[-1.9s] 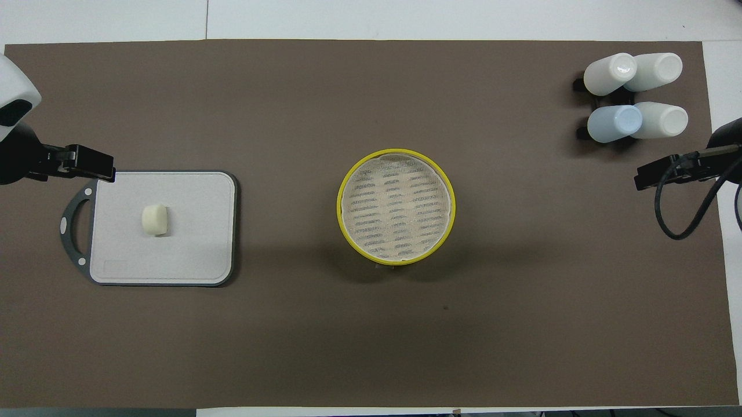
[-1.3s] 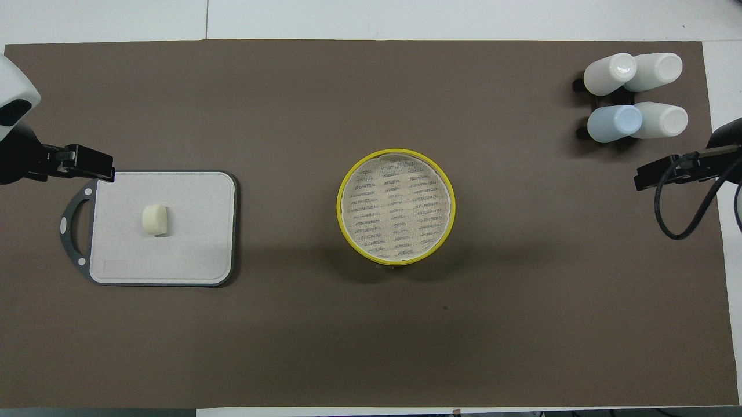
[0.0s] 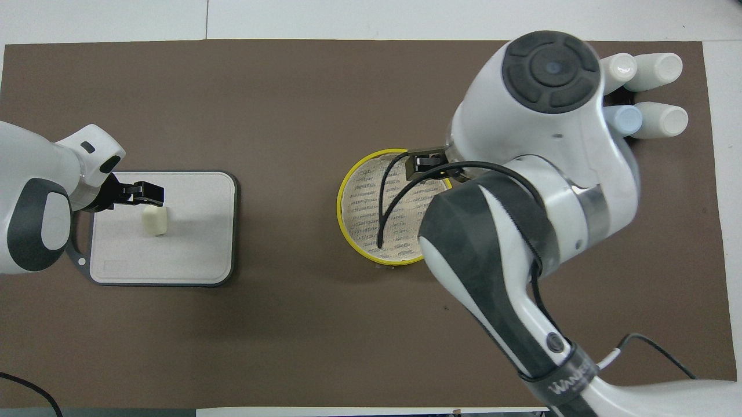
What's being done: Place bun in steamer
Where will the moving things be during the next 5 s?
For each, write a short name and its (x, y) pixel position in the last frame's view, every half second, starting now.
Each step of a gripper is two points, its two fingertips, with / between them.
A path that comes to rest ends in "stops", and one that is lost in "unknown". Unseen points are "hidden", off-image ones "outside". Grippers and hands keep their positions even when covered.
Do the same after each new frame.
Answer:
small white bun: (155, 219) (155, 219) (155, 219) (155, 219) (155, 219) (153, 218) (148, 207) (187, 196) (267, 199) (345, 207) hidden
yellow-rimmed woven steamer lid: (397, 206) (397, 206) (397, 206) (397, 206) (398, 211) (409, 205) hidden hidden (551, 139) (573, 132) (584, 132)
robot's left gripper: (156, 199)/(111, 203) (162, 211)/(119, 215) (170, 216)/(128, 220) (169, 217)/(130, 221) (166, 219)/(140, 221) (163, 219)/(145, 221) (151, 202)/(133, 204) (183, 188)/(164, 192) (281, 193)/(261, 200) (352, 196)/(333, 205) (392, 210)/(375, 217)
robot's right gripper: (480, 173)/(425, 177) (406, 194)/(355, 191) (364, 205)/(315, 202) (359, 209)/(315, 207) (346, 213)/(335, 212) (343, 213)/(338, 213) (406, 168)/(401, 168) (454, 148)/(449, 149) (468, 147)/(463, 147) (513, 145)/(509, 146) (526, 145)/(521, 146)

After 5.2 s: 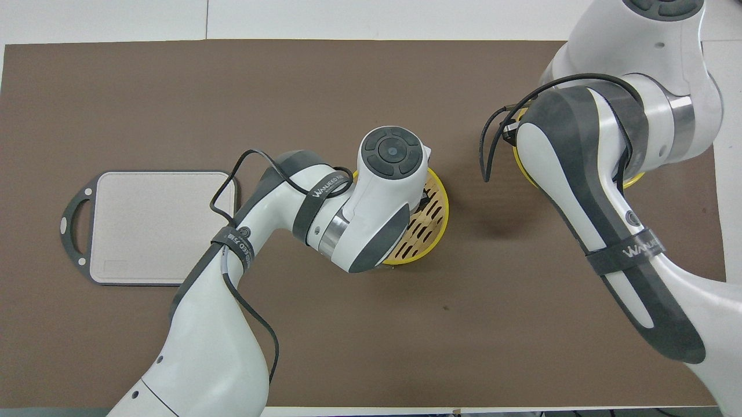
yellow-rimmed woven steamer lid: (584, 133) (584, 136) (584, 137) (584, 137) hidden hidden hidden (414, 198) (404, 201) stops
robot's left gripper: (400, 216)/(383, 223) (402, 218)/(386, 225) (401, 220)/(383, 227) (409, 205)/(371, 223) (355, 167)/(315, 193) (234, 154)/(185, 175) (128, 171)/(70, 182) (122, 189)/(62, 194) (115, 206)/(55, 208) (118, 201)/(59, 202) (118, 200)/(59, 200)
robot's right gripper: (526, 146)/(521, 146) (525, 149)/(520, 150) (525, 150)/(520, 151) (525, 150)/(520, 150) (519, 149)/(514, 150) (455, 155)/(450, 155) (397, 181)/(392, 180) (355, 191)/(350, 191) (345, 190)/(341, 189) (345, 194)/(340, 193) (343, 195)/(338, 195)

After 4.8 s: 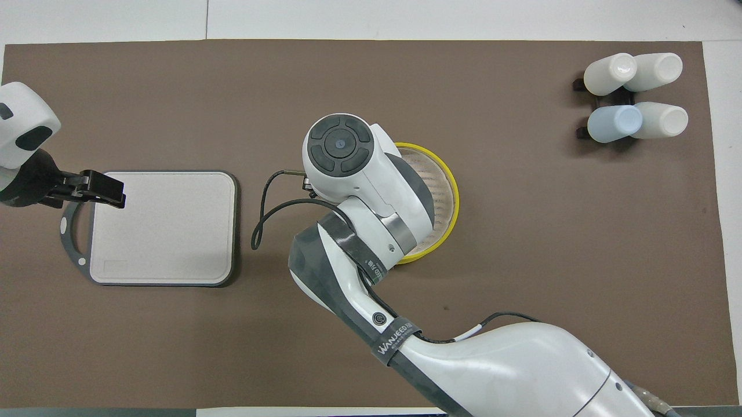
robot's right gripper: (344, 195)/(340, 194) (342, 196)/(338, 195) (340, 201)/(336, 201) (344, 203)/(337, 202) (372, 191)/(331, 185) (459, 147)/(407, 150) (582, 141)/(529, 154) (647, 167)/(592, 175) (670, 169)/(615, 174) (685, 162)/(628, 166) (692, 169)/(633, 173)

